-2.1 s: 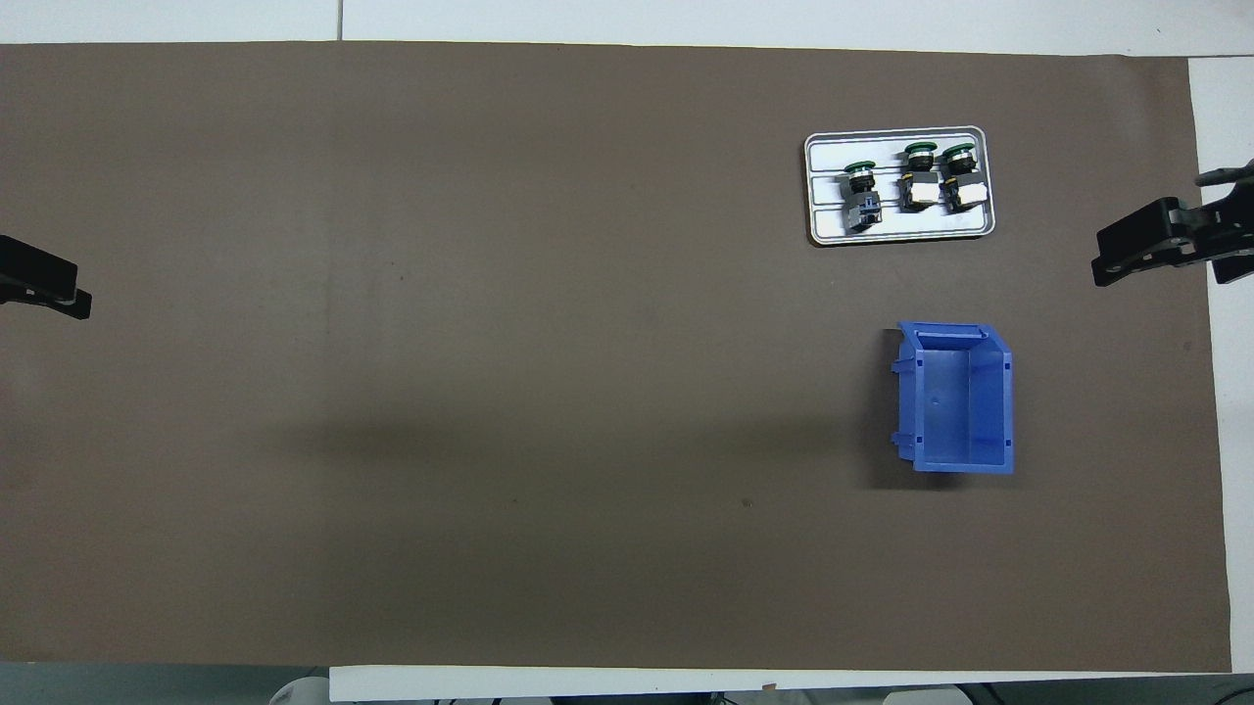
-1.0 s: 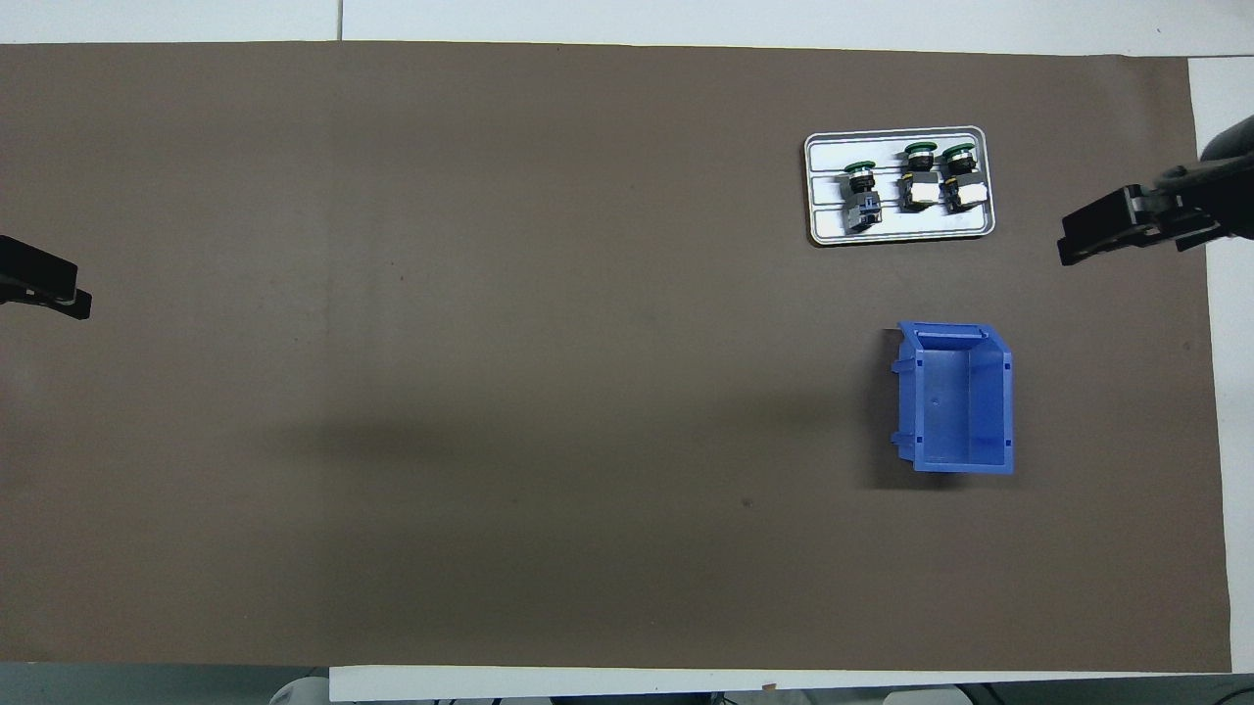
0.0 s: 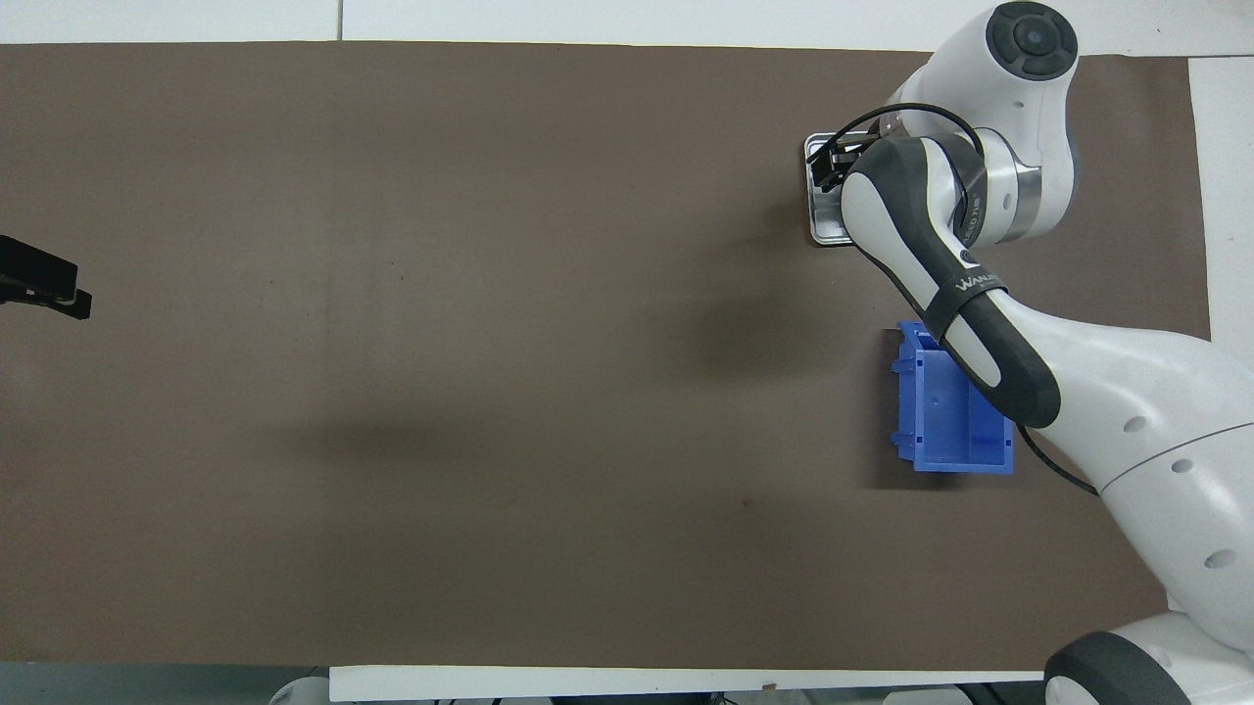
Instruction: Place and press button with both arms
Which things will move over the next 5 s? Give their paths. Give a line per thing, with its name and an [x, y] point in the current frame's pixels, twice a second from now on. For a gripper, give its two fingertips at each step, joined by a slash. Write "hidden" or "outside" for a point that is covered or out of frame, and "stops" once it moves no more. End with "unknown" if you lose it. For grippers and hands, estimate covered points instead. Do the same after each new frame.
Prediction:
robot's left gripper: [75, 306]/outside [75, 306]/outside [75, 306]/outside [75, 306]/outside [75, 306]/outside [75, 306]/outside [81, 306]/outside [80, 307]/outside [93, 301]/outside [219, 290]/[127, 342] [384, 296]/[321, 368]
robot's right gripper: [885, 177]/[825, 186] [882, 198]/[825, 207] [881, 201]/[858, 204] [828, 218]/[801, 216] [649, 316]/[627, 300] [579, 361]/[571, 338] [585, 372]/[578, 349] [594, 381]/[578, 326] [750, 287]/[723, 197] [1045, 254]/[969, 173] [1216, 255]/[1102, 236]

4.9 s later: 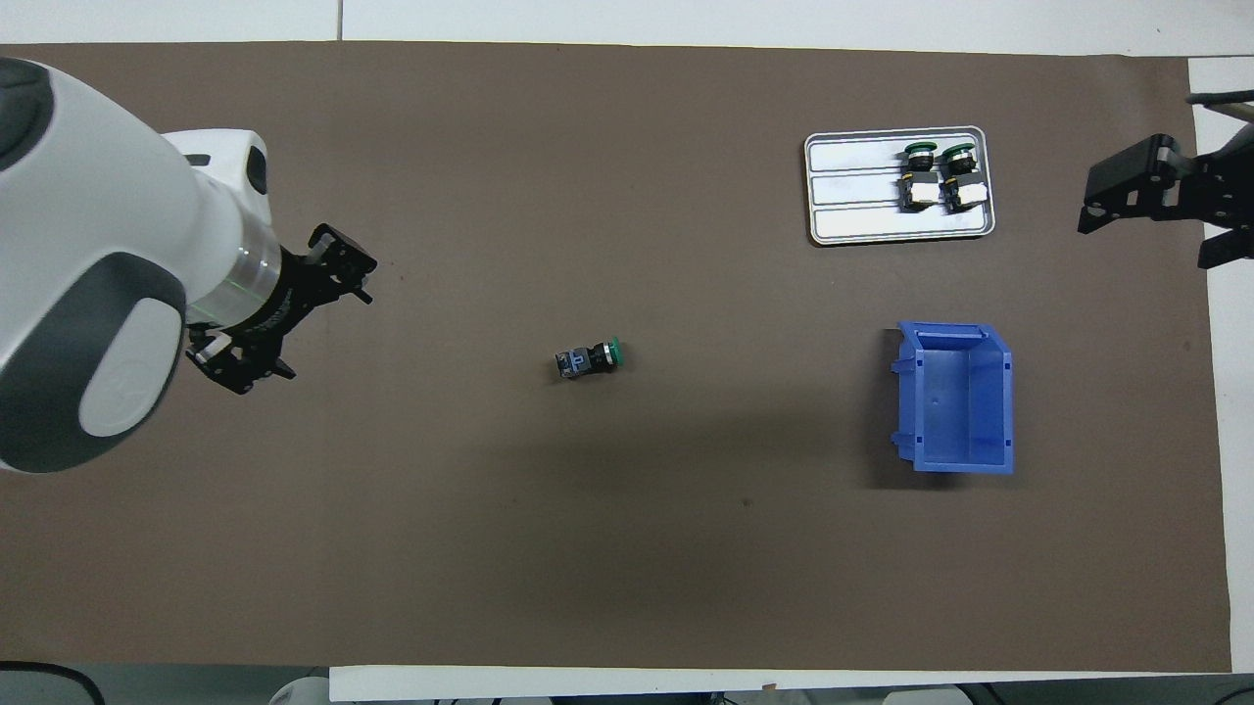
robot's left gripper: [355, 296]/[284, 364] [468, 297]/[439, 376] [484, 301]/[460, 382] [530, 312]/[521, 390] [576, 318]/[586, 387] [588, 323]/[600, 388] [593, 337]/[604, 391] [596, 339]/[605, 387] [604, 351]/[610, 383] [603, 347]/[608, 375] [579, 316]/[586, 345]
robot's right gripper: [1201, 253]/[1088, 223] [1220, 258]/[1109, 270] [1222, 270]/[1110, 285] stops

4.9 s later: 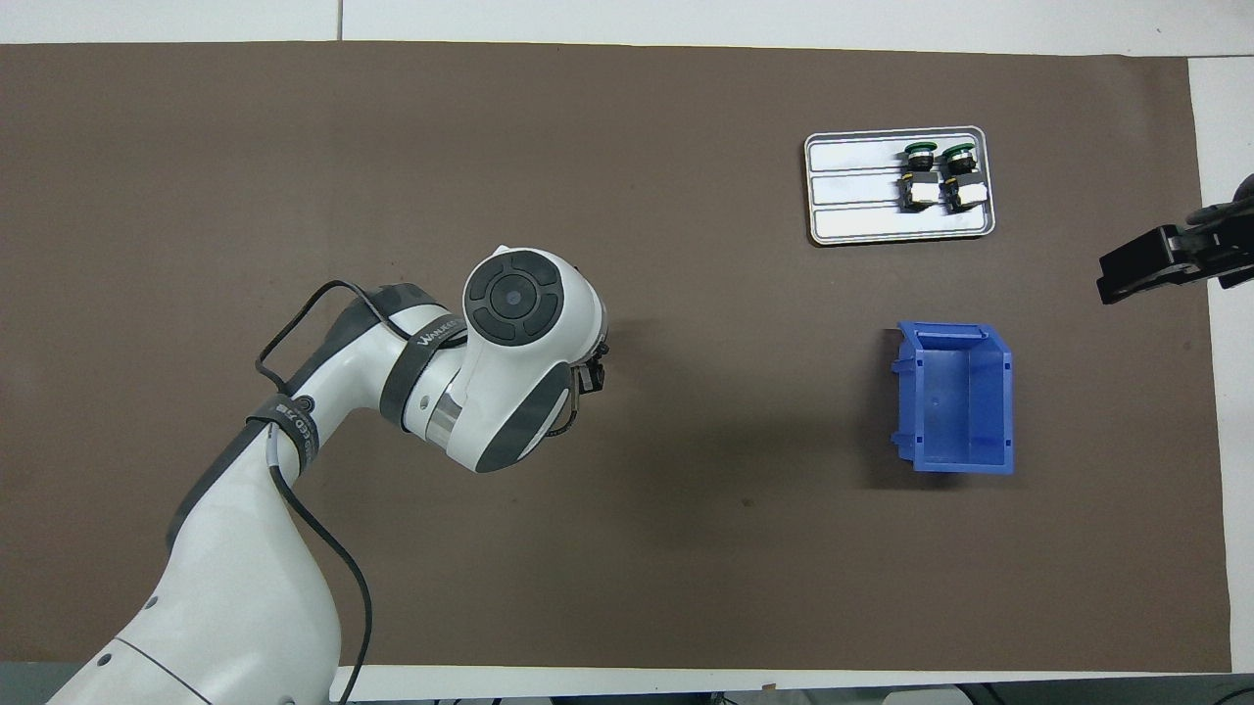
green-capped push button: hidden [564, 309] [567, 301] [570, 292] [570, 285] [539, 298] [534, 307] [534, 307] [530, 304] stops
robot's left gripper: [587, 322]/[593, 351] [562, 295]/[570, 324] [571, 272]/[578, 302] [576, 264]/[582, 295] [577, 267]/[582, 298] [540, 278]/[543, 309] [546, 290]/[549, 321] [542, 289]/[546, 319] stops

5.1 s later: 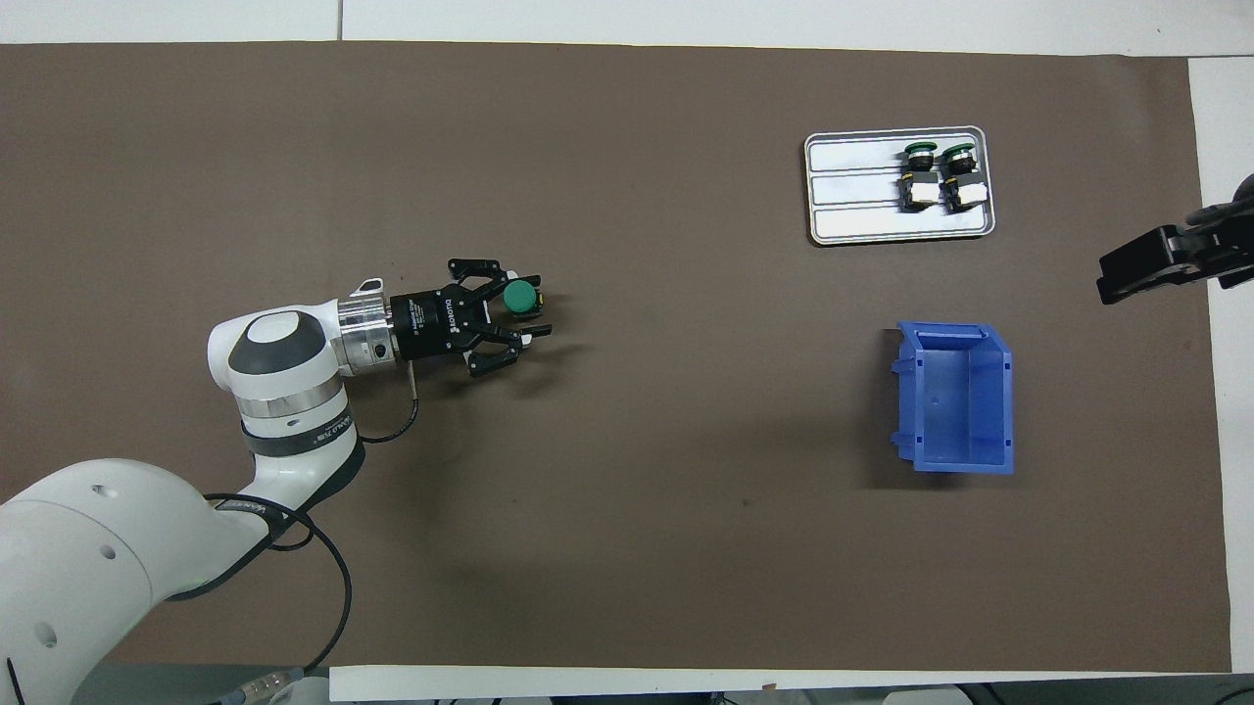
robot's left gripper: [535, 280]/[544, 322] [522, 265]/[540, 329] [503, 262]/[515, 332] [472, 245]/[475, 320] [452, 228]/[439, 304] [448, 227]/[420, 296] [499, 242]/[450, 297] [504, 260]/[481, 274] [507, 278]/[506, 278] [520, 290]/[519, 291] [519, 293]/[519, 294]

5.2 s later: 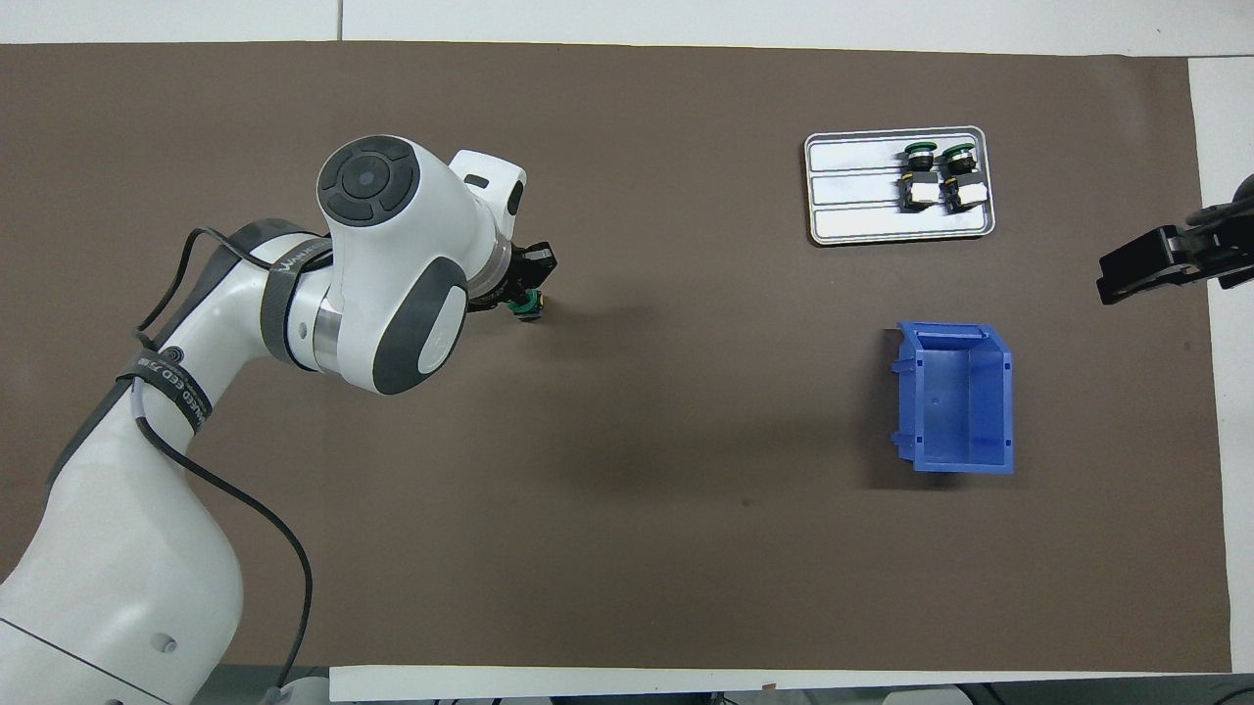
robot's left gripper: [519, 294]/[519, 294] [519, 294]/[518, 294] [500, 271]/[497, 272] [407, 238]/[355, 269] [250, 249]/[167, 281] [123, 292]/[19, 315] [74, 300]/outside [70, 302]/outside [58, 292]/outside [66, 292]/outside [78, 284]/outside
robot's right gripper: [1220, 275]/[1108, 291] [1220, 275]/[1108, 291] [1220, 275]/[1108, 291] [1219, 276]/[1108, 292] [954, 258]/[851, 267] [632, 282]/[543, 275] [552, 285]/[475, 281] [553, 288]/[484, 286] [550, 301]/[493, 300] [538, 304]/[497, 306] [598, 264]/[564, 267]

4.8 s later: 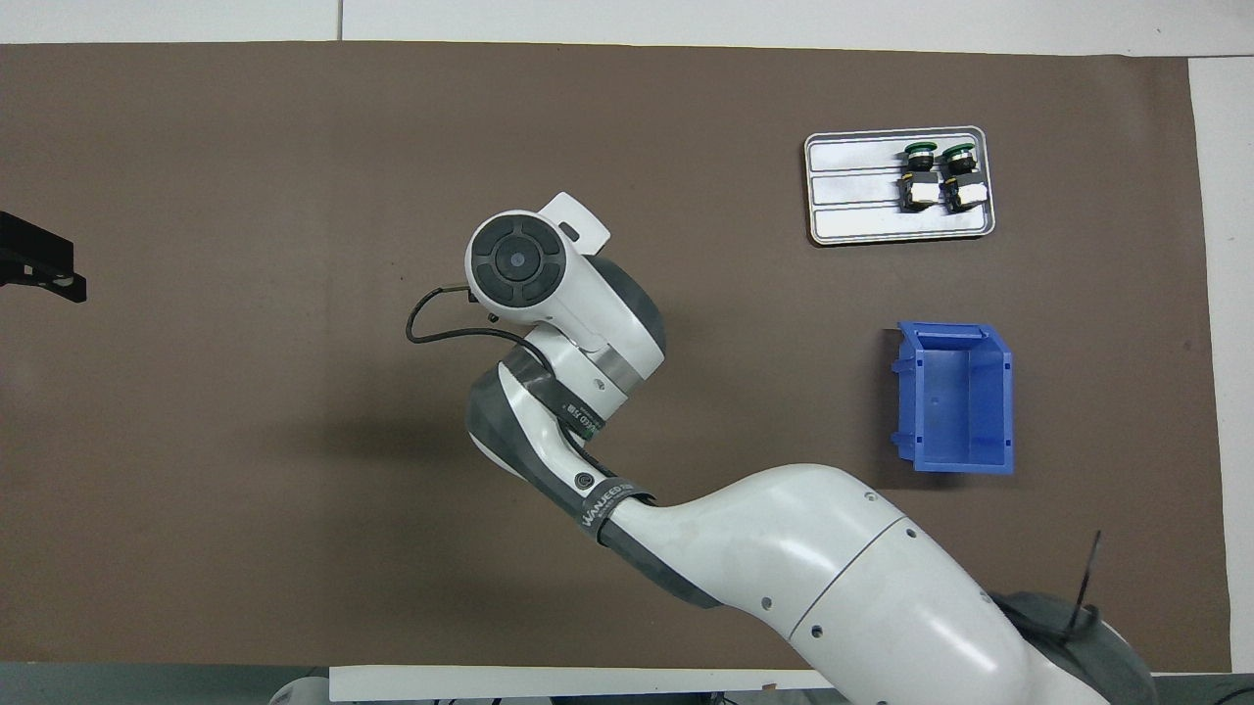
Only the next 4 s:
green-capped push button: hidden hidden [981, 330] [993, 357] [965, 373] [949, 382] [944, 398] stops
robot's right gripper: [551, 292]/[520, 293] [783, 267]/[748, 277] [1007, 332]/[979, 352] [979, 356]/[966, 385] [954, 366]/[948, 396] [938, 370]/[933, 404] [959, 343]/[952, 413] [1064, 317]/[1020, 389] [1208, 240]/[1111, 284]

